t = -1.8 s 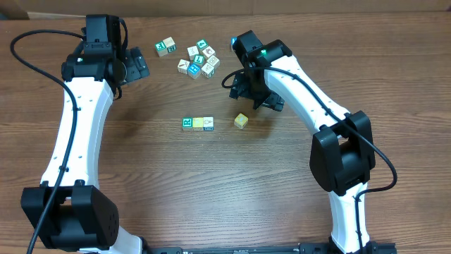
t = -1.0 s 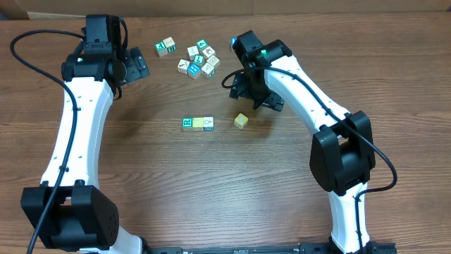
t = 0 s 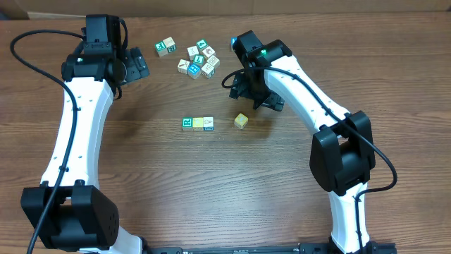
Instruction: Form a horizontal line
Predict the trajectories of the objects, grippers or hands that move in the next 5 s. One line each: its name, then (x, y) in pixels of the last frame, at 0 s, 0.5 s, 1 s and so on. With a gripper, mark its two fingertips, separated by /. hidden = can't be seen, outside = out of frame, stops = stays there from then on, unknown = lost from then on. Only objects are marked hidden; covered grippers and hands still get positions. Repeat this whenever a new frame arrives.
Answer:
robot's right gripper: (240, 97)/(272, 105) (240, 97)/(272, 105) (240, 97)/(272, 105) (241, 100)/(272, 108) (241, 102)/(272, 110) (241, 102)/(272, 110) (241, 102)/(272, 110) (241, 102)/(272, 110) (241, 102)/(272, 110) (239, 106)/(265, 114) (236, 109)/(258, 117)

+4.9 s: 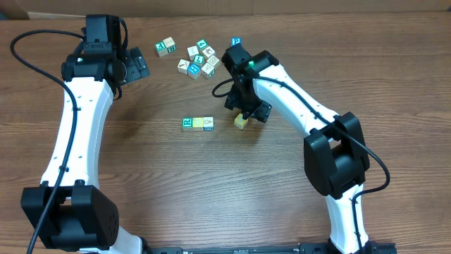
robot's right gripper: (235, 109)/(258, 117) (237, 108)/(257, 116) (239, 111)/(254, 117) (240, 116)/(252, 121) (239, 117)/(251, 122) (240, 119)/(249, 123) stops

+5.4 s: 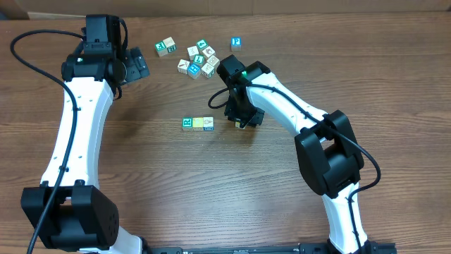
robot's right gripper: (238, 120)/(247, 123) (238, 120)/(248, 122) (239, 120)/(247, 122) (238, 120)/(245, 121) (234, 120)/(241, 121) (233, 120)/(240, 121) (231, 120)/(242, 121) (228, 120)/(245, 122) (227, 120)/(246, 122) (225, 120)/(249, 122) (221, 119)/(252, 122)

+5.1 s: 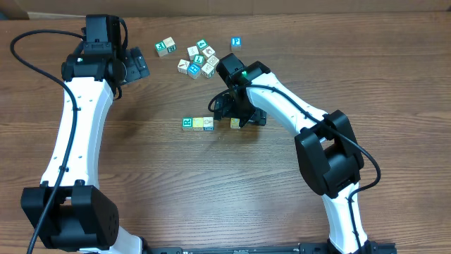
robot's right gripper: (221, 119)/(252, 122) (222, 120)/(253, 123) (229, 108)/(260, 113) (235, 114)/(266, 119) (238, 112)/(269, 118) (238, 115)/(269, 121) (240, 115)/(267, 120) (244, 116)/(263, 120) (249, 117)/(258, 119) stops

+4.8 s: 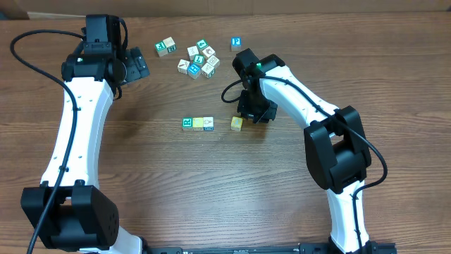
yellow letter block: (237, 123) (237, 124) (237, 124) (235, 124) (230, 123) (228, 123) (225, 123) (220, 123) stops
robot's right gripper: (250, 118)/(259, 120) (249, 118)/(257, 120) (248, 127)/(255, 129) (242, 125)/(247, 126) (237, 124)/(242, 125) (238, 122)/(245, 122) (234, 124)/(241, 124) (229, 124)/(235, 124) (228, 124)/(234, 125) (230, 123)/(237, 124) (229, 118)/(236, 119)

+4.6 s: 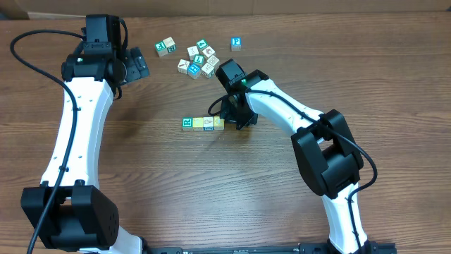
robot's right gripper: (230, 120)/(237, 121) (229, 118)/(235, 119) (227, 119)/(234, 120) (231, 120)/(236, 121) (240, 111)/(270, 113) (240, 108)/(271, 109) (240, 106)/(270, 108) (237, 102)/(268, 104) (240, 73)/(280, 67) (268, 79)/(312, 63) (311, 123)/(356, 103)

